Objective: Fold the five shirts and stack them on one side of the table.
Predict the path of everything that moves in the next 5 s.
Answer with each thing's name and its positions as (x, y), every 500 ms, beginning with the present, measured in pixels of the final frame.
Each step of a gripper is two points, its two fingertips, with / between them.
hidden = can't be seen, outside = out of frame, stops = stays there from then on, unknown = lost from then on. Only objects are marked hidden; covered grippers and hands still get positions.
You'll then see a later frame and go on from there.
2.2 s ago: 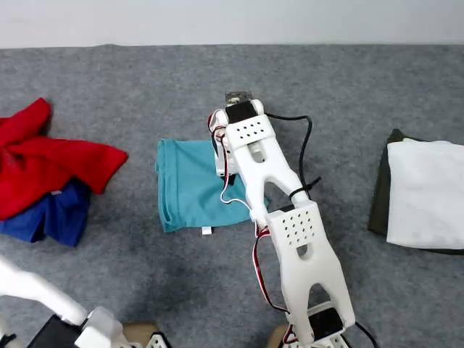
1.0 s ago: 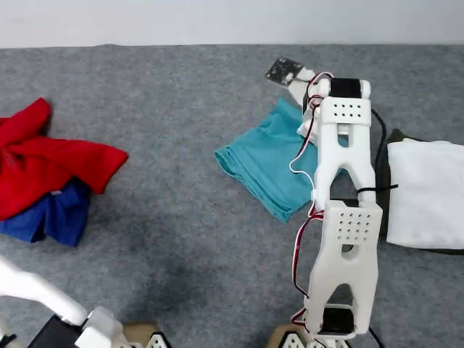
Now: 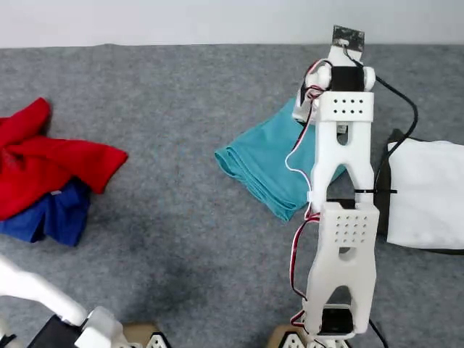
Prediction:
teal shirt: (283, 159) (283, 159) (282, 161) (290, 160) (343, 159) (396, 158) (420, 171) (423, 182) stops
right gripper: (306, 130)/(338, 136) (288, 150)/(318, 162) (283, 164)/(305, 176) (299, 164)/(308, 167) (351, 162)/(360, 163) (403, 161)/(412, 159) (436, 166)/(445, 165) (453, 170)/(461, 169) (445, 168)/(458, 170) (413, 190)/(436, 192) (388, 225)/(406, 225)

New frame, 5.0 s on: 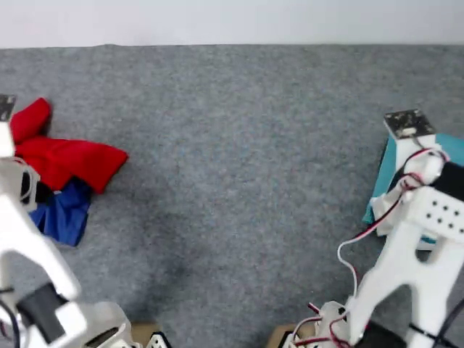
red shirt: (44, 160) (44, 159) (41, 152) (41, 158) (42, 164) (42, 164) (42, 164) (42, 164) (81, 168) (119, 173) (142, 176)
blue shirt: (44, 206) (44, 206) (44, 201) (44, 201) (44, 204) (44, 204) (44, 204) (44, 204) (68, 198) (93, 192) (113, 187)
left gripper: (49, 197)/(13, 190) (41, 180)/(22, 176) (42, 162)/(33, 160) (96, 147)/(88, 144) (110, 150)/(88, 144) (102, 164)/(72, 155) (112, 178)/(83, 165) (102, 168)/(93, 165) (123, 160)/(114, 158) (144, 153)/(135, 150) (161, 146)/(152, 144)
right gripper: (388, 225)/(406, 225) (385, 231)/(401, 232) (384, 233)/(399, 235) (384, 233)/(399, 235) (384, 233)/(399, 235) (383, 236)/(397, 237) (380, 239)/(394, 241) stops

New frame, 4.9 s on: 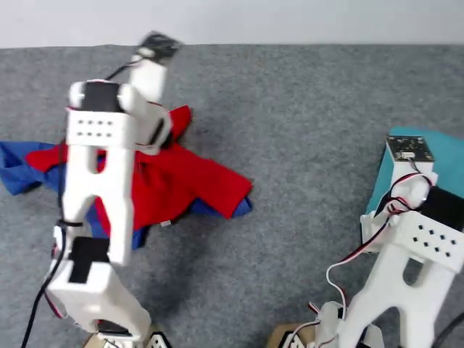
red shirt: (150, 176) (109, 177) (67, 178) (26, 178) (21, 210) (16, 242) (28, 254) (35, 250) stops
blue shirt: (112, 187) (114, 187) (115, 187) (116, 187) (116, 187) (116, 187) (116, 187) (116, 187) (116, 187) (165, 171) (196, 164)
left gripper: (161, 146)/(152, 144) outside outside outside outside outside (26, 231)/(14, 229) (14, 241)/(4, 239) (14, 242)/(4, 241) (17, 243)/(6, 242) (23, 244)/(8, 243)
right gripper: (380, 239)/(394, 241) (380, 239)/(394, 241) (380, 239)/(394, 241) (380, 239)/(394, 241) (325, 222)/(340, 217) (270, 204)/(286, 194) (203, 199)/(220, 183) (173, 209)/(187, 190) (176, 189)/(183, 183) (240, 149)/(247, 144) (263, 143)/(274, 136)

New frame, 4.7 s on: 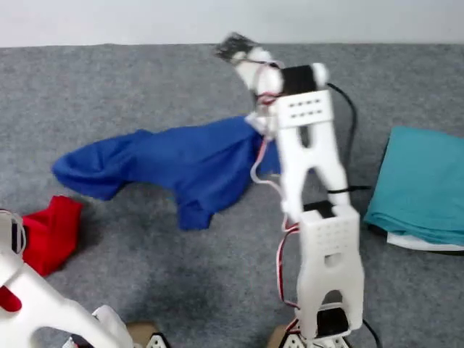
red shirt: (35, 250) (35, 250) (35, 250) (35, 250) (33, 253) (31, 256) (28, 261) stops
blue shirt: (185, 165) (204, 163) (220, 162) (220, 162) (220, 160) (220, 158) (220, 159) (239, 164) stops
left gripper: (17, 244)/(7, 242) (26, 244)/(8, 243) (33, 245)/(9, 244) (33, 245)/(9, 244) (43, 244)/(13, 241) (65, 239)/(30, 234) (129, 219)/(94, 210) (129, 197)/(98, 183) (152, 206)/(124, 191) (174, 215)/(151, 199) (170, 201)/(156, 192)
right gripper: (265, 133)/(273, 129) (261, 149)/(274, 141) (256, 168)/(273, 158) (246, 201)/(263, 192) (254, 183)/(266, 177) (268, 160)/(275, 156) (284, 164)/(291, 159) (334, 159)/(341, 155) (339, 160)/(346, 156) stops

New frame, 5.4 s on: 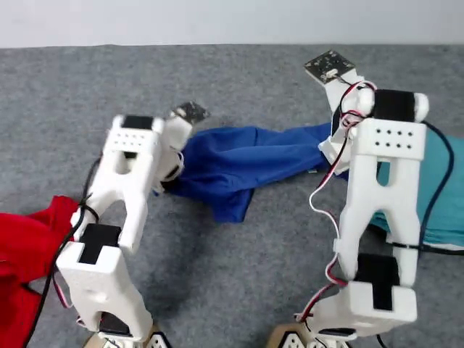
blue shirt: (243, 164) (218, 145) (190, 129) (189, 144) (202, 176) (215, 208) (218, 199) (219, 181) (220, 181) (221, 193) (221, 204)
left gripper: (166, 189)/(160, 186) (117, 111)/(110, 108) (59, 55)/(50, 54) (52, 57)/(43, 56) (81, 92)/(73, 90) (110, 127)/(103, 124) (121, 123)/(114, 119) (127, 109)/(119, 106) (128, 134)/(121, 130) (127, 185)/(121, 180) (126, 236)/(120, 231)
right gripper: (338, 164)/(345, 159) (346, 138)/(354, 133) (362, 97)/(370, 93) (364, 97)/(373, 92) (355, 125)/(363, 121) (346, 154)/(353, 149) (337, 145)/(345, 141) (329, 127)/(337, 123) (327, 140)/(334, 136) (329, 175)/(335, 170) (331, 209)/(336, 203)

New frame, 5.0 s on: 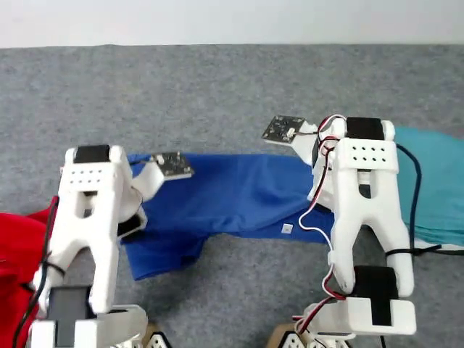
left gripper: (126, 236)/(120, 231) (128, 227)/(114, 215) (129, 215)/(109, 198) (131, 185)/(115, 177) (148, 180)/(138, 178) (151, 151)/(143, 151) (146, 151)/(138, 151) (135, 161)/(127, 161) (130, 165)/(123, 165) stops
right gripper: (331, 209)/(336, 203) (333, 198)/(342, 191) (334, 187)/(347, 178) (321, 170)/(335, 162) (309, 173)/(320, 165) (296, 151)/(307, 145) (302, 151)/(315, 144) (314, 157)/(327, 151) (319, 159)/(332, 153) (318, 172)/(332, 165) (316, 186)/(331, 178)

